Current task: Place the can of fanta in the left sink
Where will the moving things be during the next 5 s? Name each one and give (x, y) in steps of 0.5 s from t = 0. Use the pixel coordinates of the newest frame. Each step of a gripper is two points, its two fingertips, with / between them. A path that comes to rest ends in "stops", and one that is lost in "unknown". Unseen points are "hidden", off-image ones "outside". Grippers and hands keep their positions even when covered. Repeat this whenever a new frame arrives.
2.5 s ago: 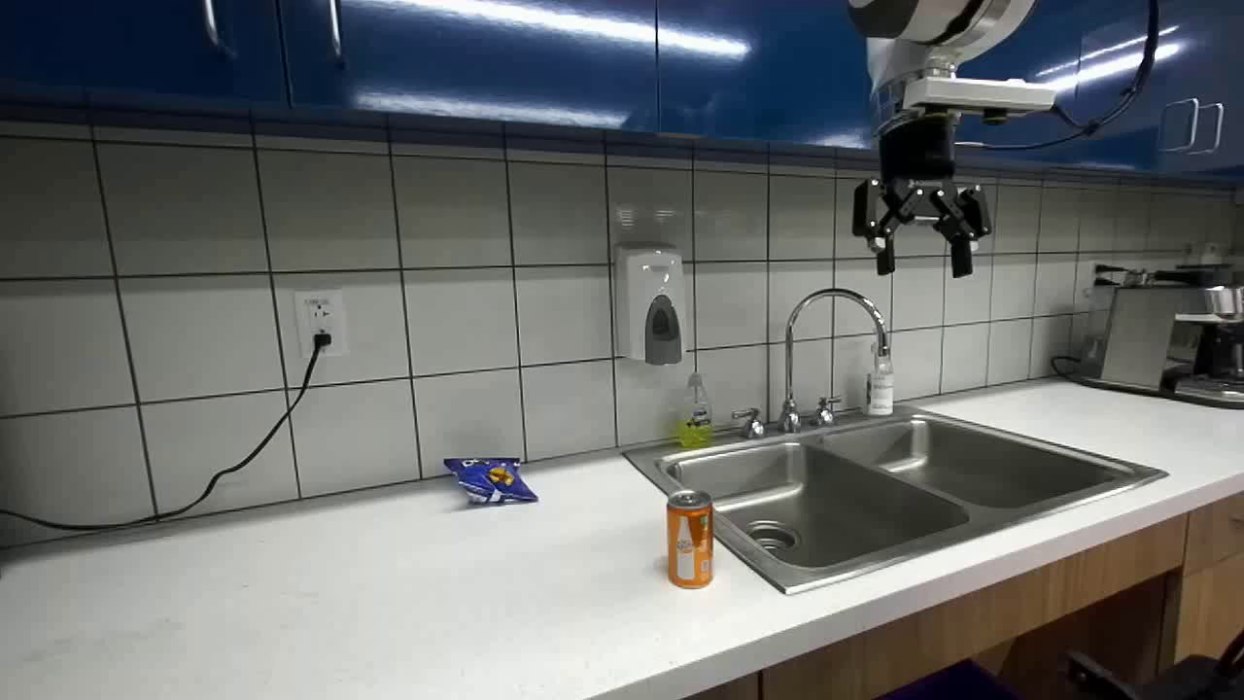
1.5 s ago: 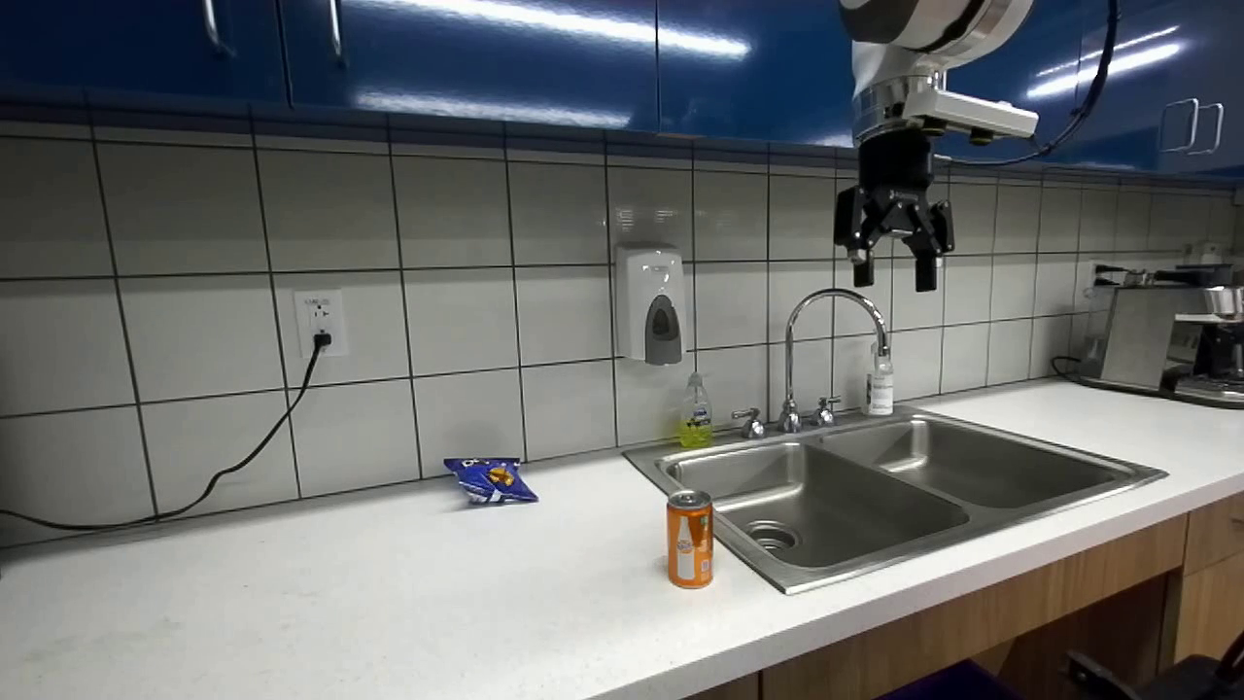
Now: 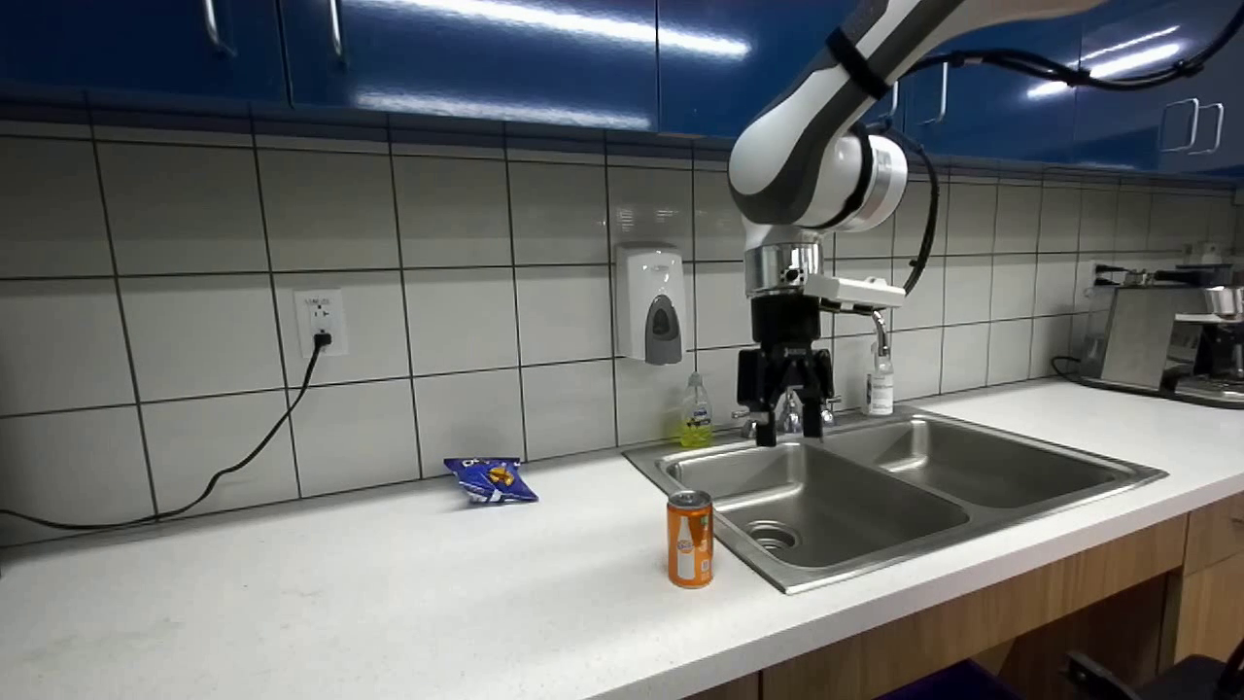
orange Fanta can: (690, 539) (690, 539) (690, 539) (690, 539) (690, 539) (690, 539) (690, 539) (690, 539) (690, 539) (690, 527) (691, 503)
gripper: (810, 434)/(770, 444) (790, 472)/(751, 486) (769, 480)/(731, 496) (752, 491)/(715, 507) (744, 504)/(707, 521) (728, 508)/(691, 524) (715, 506)/(677, 521) (709, 506)/(670, 522) (707, 508)/(669, 524) (701, 515)/(675, 526) (701, 504)/(675, 514)

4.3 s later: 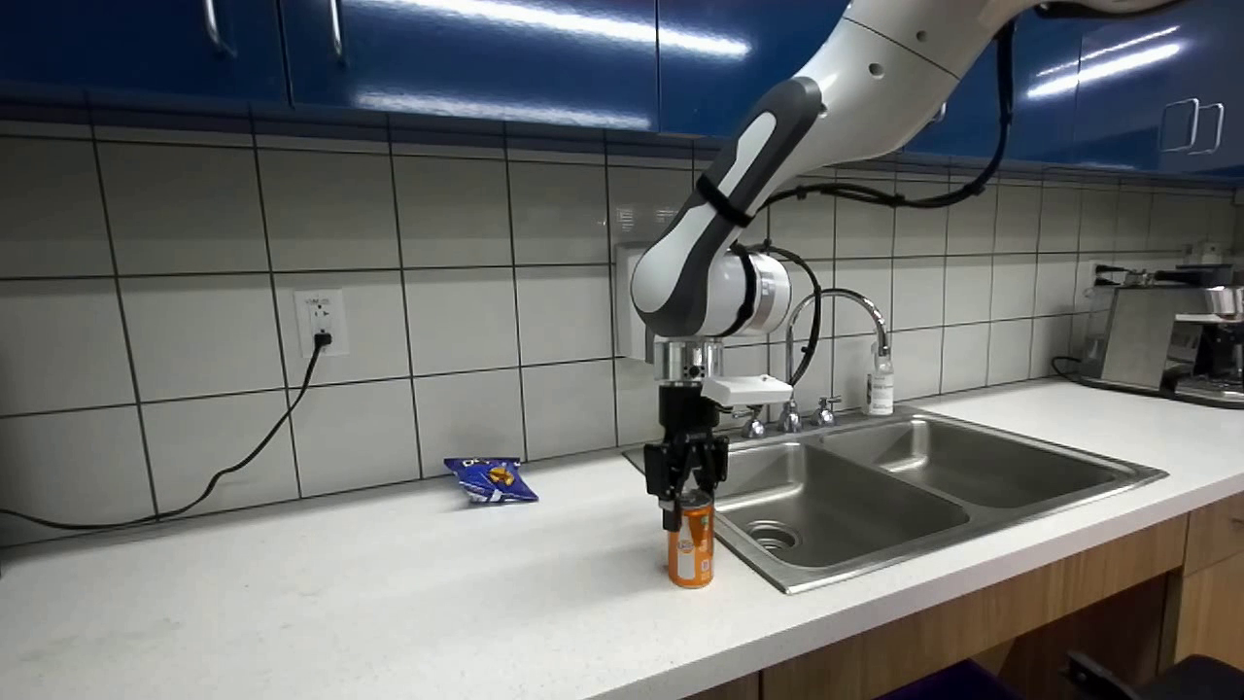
orange Fanta can: (690, 539) (691, 514) (691, 490) (696, 466) (753, 448) (787, 458) (813, 477) (832, 496) (839, 516) (843, 531) (844, 537)
gripper: (703, 515)/(673, 528) (702, 513)/(676, 524) (701, 482)/(674, 492) (707, 448)/(679, 456) (763, 431)/(734, 438) (822, 425)/(791, 430) (845, 456)/(813, 461) (845, 482)/(814, 486) (854, 500)/(822, 504) (857, 520)/(825, 523) (859, 528)/(826, 531)

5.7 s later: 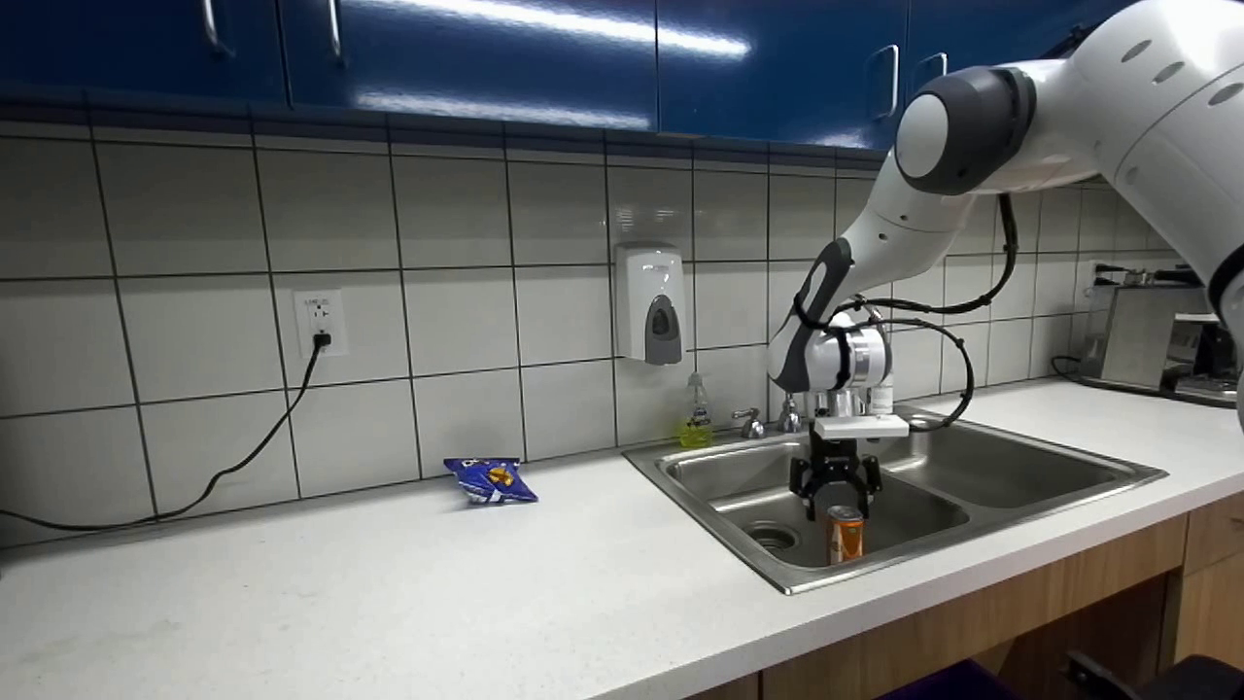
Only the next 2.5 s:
gripper: (862, 517)/(815, 521) (852, 474)/(806, 477) (855, 446)/(811, 449) (871, 434)/(825, 439) (909, 433)/(860, 438) (938, 423)/(886, 428)

